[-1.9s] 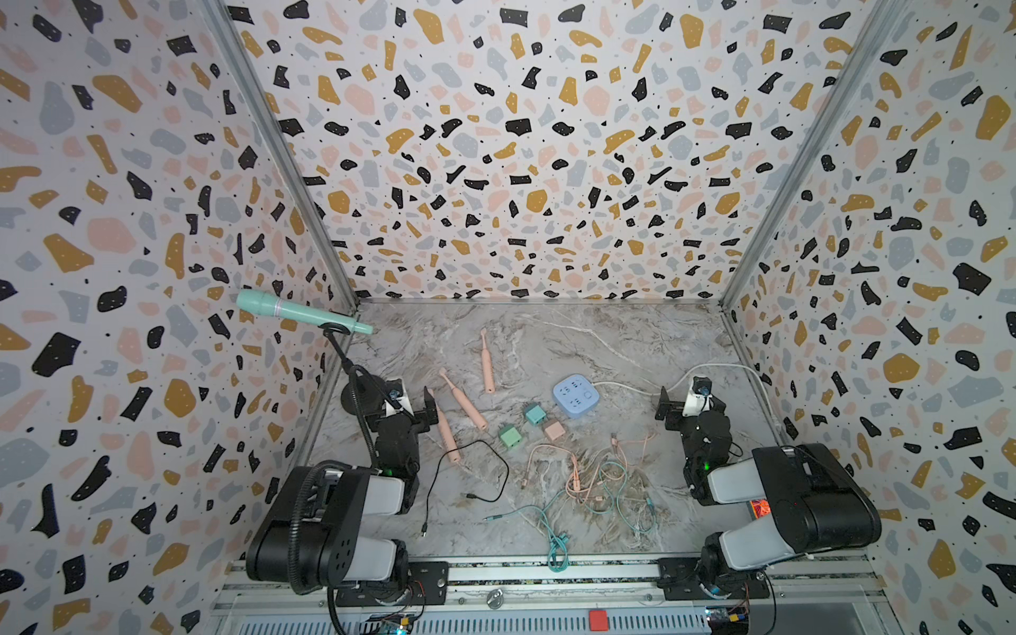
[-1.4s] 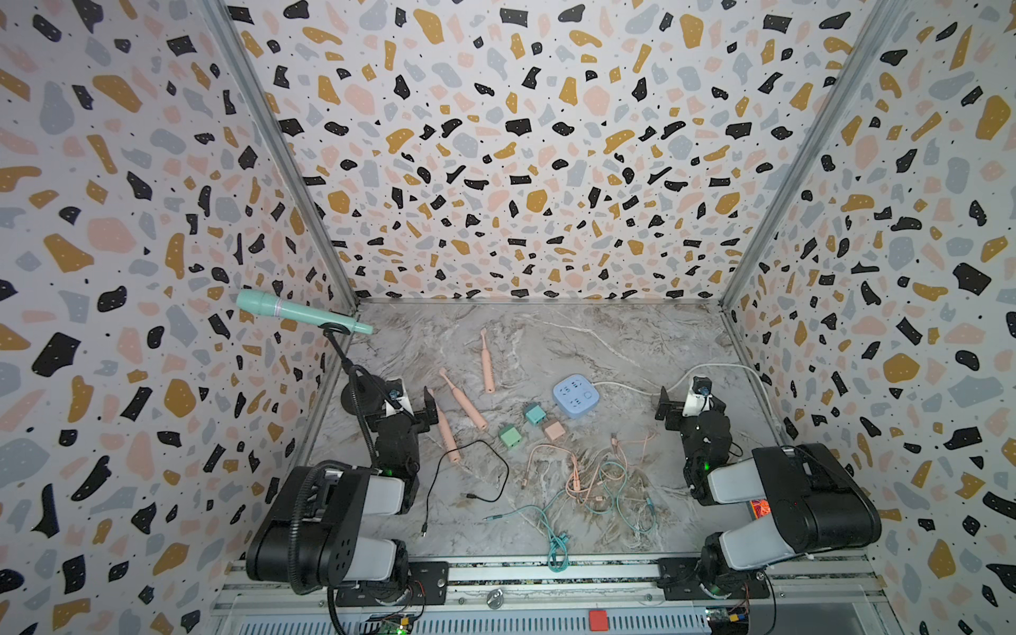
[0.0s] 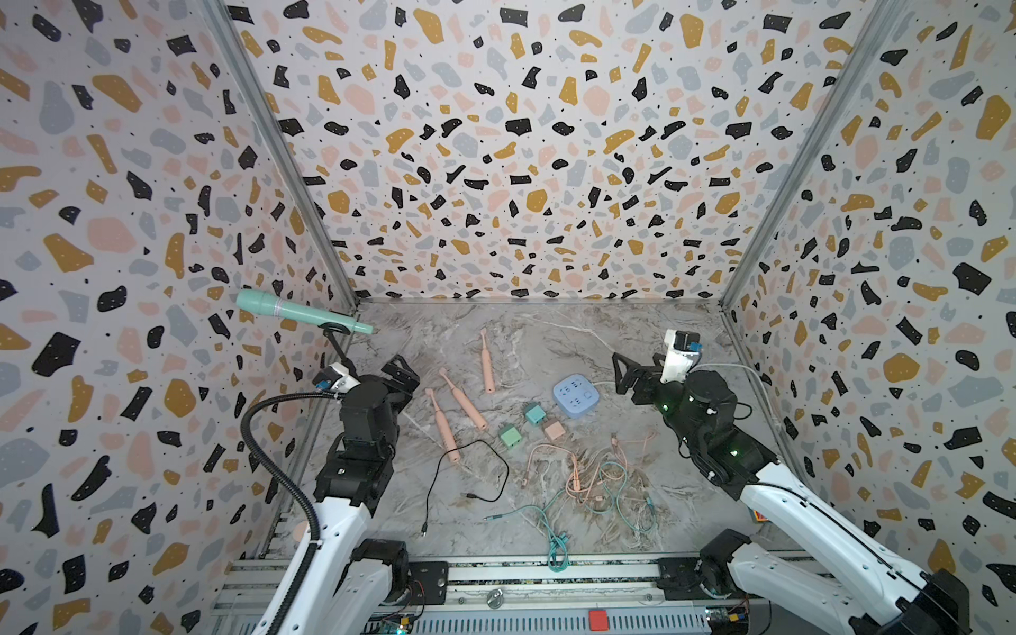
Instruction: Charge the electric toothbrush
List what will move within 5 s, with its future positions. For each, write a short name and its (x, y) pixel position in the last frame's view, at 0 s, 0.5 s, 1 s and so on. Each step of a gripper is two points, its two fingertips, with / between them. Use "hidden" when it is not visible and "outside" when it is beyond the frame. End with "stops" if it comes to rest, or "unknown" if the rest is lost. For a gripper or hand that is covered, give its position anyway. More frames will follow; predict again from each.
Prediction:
black charging cable: (467, 475) (467, 475) (467, 475) (467, 475) (467, 475) (467, 475) (504, 485) (618, 446) (606, 462) stops
robot's left gripper: (371, 392)/(397, 359) (388, 422)/(420, 391) (379, 430)/(409, 396) (372, 433)/(400, 396) (374, 437)/(401, 400) (376, 438)/(403, 401) (393, 433)/(419, 397) (462, 421)/(491, 392) (487, 426)/(514, 406) (491, 429)/(517, 414) (491, 437)/(513, 424)
robot's right gripper: (615, 355)/(652, 356) (551, 440)/(585, 416) (505, 496)/(516, 469) (477, 502)/(480, 488) (469, 499)/(471, 490) (471, 496)/(472, 493) (529, 428)/(531, 425) (636, 395)/(638, 392) (610, 416)/(612, 414) (601, 423)/(603, 420) (601, 426)/(603, 423)

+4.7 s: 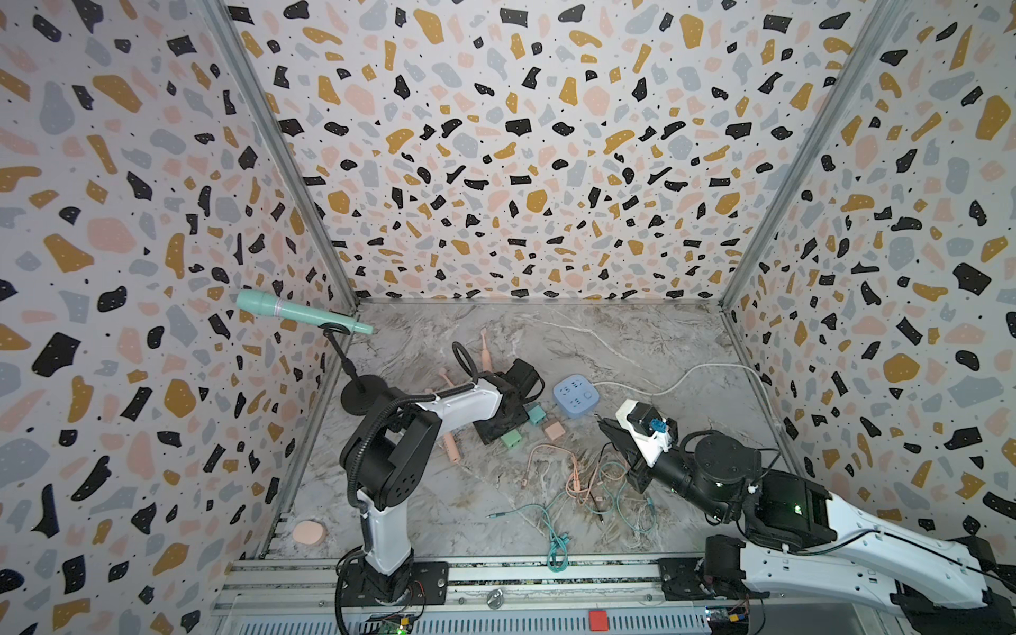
black charging cable: (602, 468) (602, 468) (602, 468) (602, 468) (598, 473) (592, 473) (584, 475) (576, 472) stops
light green charger adapter: (510, 437) (510, 437) (510, 437) (510, 437) (516, 416) (516, 397) (511, 395) (511, 397) (510, 400) (507, 405) (505, 408)
robot's left gripper: (489, 434)/(514, 420) (492, 437)/(514, 425) (497, 439)/(518, 428) (499, 438)/(515, 430) (504, 418)/(518, 409) (507, 396)/(513, 384) (507, 389)/(505, 378) (507, 388)/(505, 378) (506, 393)/(505, 385) (498, 400)/(496, 393) (497, 400)/(496, 393)
robot's right gripper: (600, 425)/(602, 423) (600, 427)/(602, 424) (600, 427)/(602, 424) (600, 427)/(602, 425) (593, 439)/(595, 436) (570, 444)/(571, 441) (559, 440)/(559, 438) (538, 432)/(538, 432) (530, 423)/(530, 423) (527, 418)/(527, 419) (521, 426)/(521, 426)

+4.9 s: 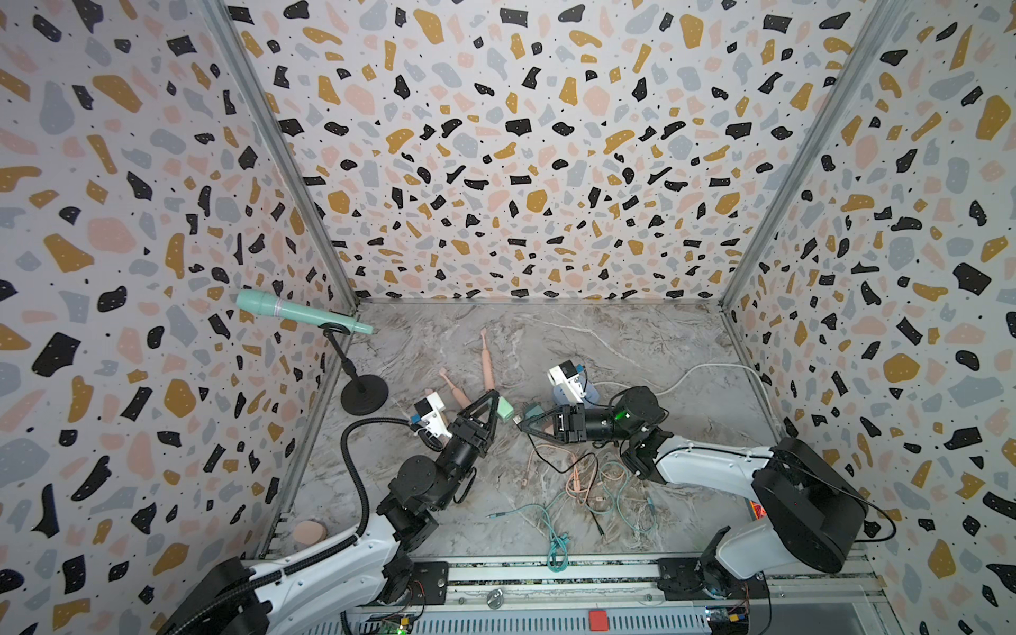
robot's left gripper: (497, 400)/(496, 394) (503, 403)/(502, 396) (501, 405)/(500, 399) (501, 405)/(500, 399) (504, 407)/(504, 401) (508, 412)/(508, 406) (486, 418)/(483, 408) (500, 423)/(497, 411) (506, 426)/(503, 413) stops
robot's right gripper: (522, 425)/(522, 426) (520, 426)/(520, 427) (521, 426)/(520, 426) (520, 426)/(520, 427) (521, 426)/(521, 426) (523, 429)/(523, 429) (536, 432)/(541, 422) (512, 453)/(531, 427) (508, 439)/(519, 425) (508, 434)/(517, 423) (509, 431)/(517, 421)

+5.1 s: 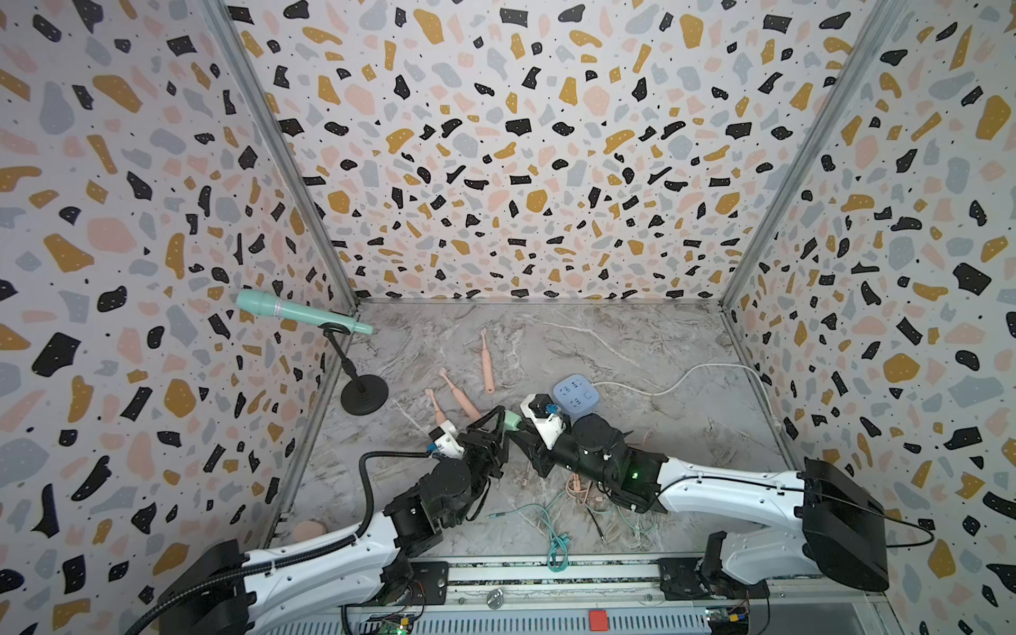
black charging cable: (573, 471) (586, 463) (600, 454) (605, 450) (606, 451) (606, 450) (603, 445) stops
robot's left gripper: (508, 423)/(504, 410) (503, 434)/(495, 404) (438, 393)/(458, 360) (436, 409)/(467, 381) (441, 416)/(472, 390) (448, 422)/(479, 395) (453, 423)/(484, 397) (461, 430)/(492, 405) (466, 440)/(499, 417) stops
robot's right gripper: (508, 431)/(516, 421) (513, 422)/(522, 414) (578, 370)/(588, 366) (575, 377)/(583, 371) (572, 386)/(580, 380) (575, 385)/(582, 379) (573, 382)/(581, 376) (571, 375)/(579, 370) (570, 371)/(578, 366) (569, 379)/(577, 374) (569, 395)/(577, 390)

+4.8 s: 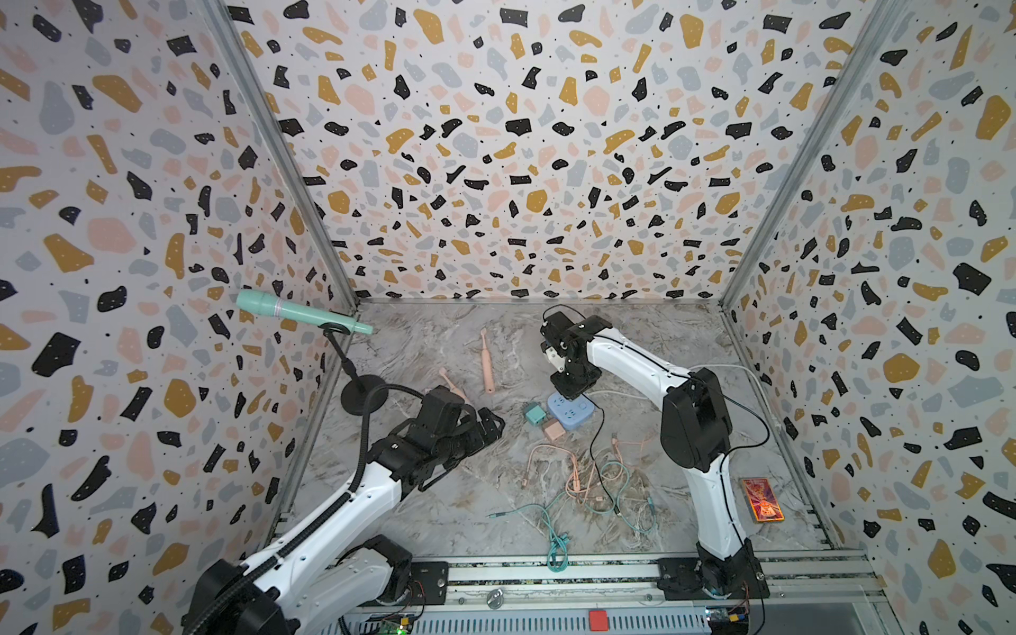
black charging cable: (599, 444) (597, 441) (597, 441) (597, 441) (597, 441) (597, 441) (597, 439) (599, 412) (565, 391) (549, 391) (541, 392)
robot's left gripper: (469, 446)/(502, 424) (471, 447)/(503, 426) (471, 450)/(504, 428) (475, 442)/(507, 421) (477, 434)/(508, 413) (475, 432)/(505, 411) (475, 434)/(505, 412) (483, 426)/(511, 406) (506, 418)/(510, 412) (522, 421)/(526, 420) (522, 414)/(525, 414)
robot's right gripper: (569, 396)/(577, 390) (569, 392)/(577, 387) (564, 385)/(584, 374) (585, 374)/(611, 365) (600, 487)/(618, 478) (597, 499)/(610, 494) (604, 494)/(605, 494) (601, 444)/(601, 444) (550, 382)/(550, 383) (525, 386)/(525, 386) (521, 394)/(521, 394)

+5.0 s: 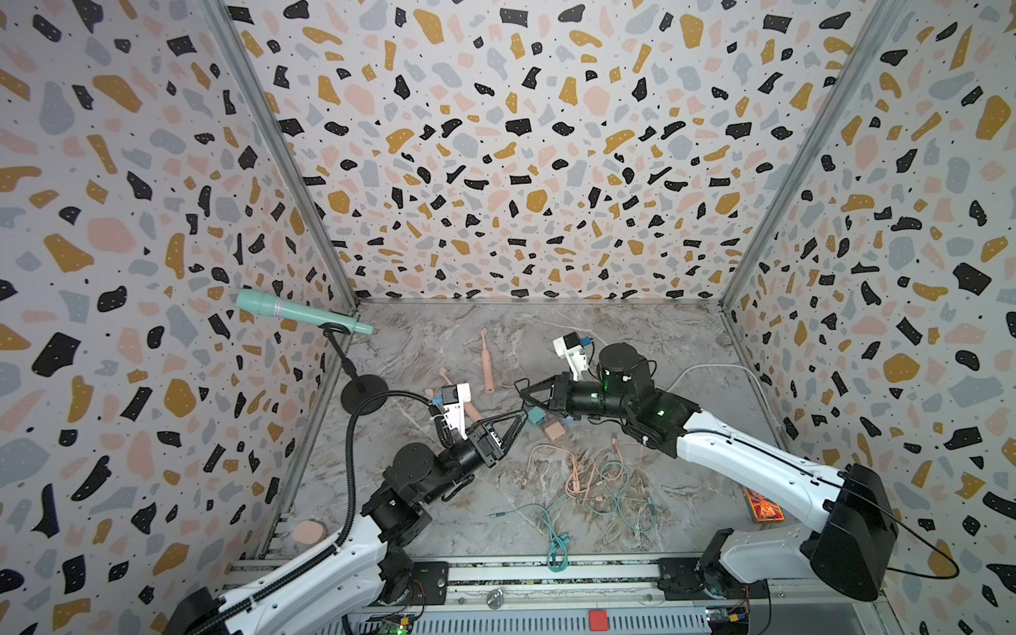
black charging cable: (541, 392) (541, 393) (543, 395) (554, 404) (561, 411) (565, 411) (562, 413) (562, 413) (562, 413) (568, 409) (583, 399)
robot's left gripper: (522, 414)/(525, 414) (520, 417)/(523, 417) (518, 418)/(518, 418) (527, 423)/(527, 423) (537, 438)/(537, 438) (539, 447)/(539, 447) (540, 446)/(540, 446) (539, 446)/(540, 446) (541, 449)/(541, 449) (541, 452)/(541, 452) (527, 429)/(534, 436)
robot's right gripper: (521, 394)/(521, 394) (521, 397)/(521, 397) (521, 397)/(521, 398) (538, 412)/(542, 414) (540, 444)/(540, 442) (545, 444)/(544, 441) (543, 449)/(542, 447) (543, 448)/(542, 446) (543, 444)/(543, 443) (542, 448)/(542, 447) (573, 423)/(573, 423)

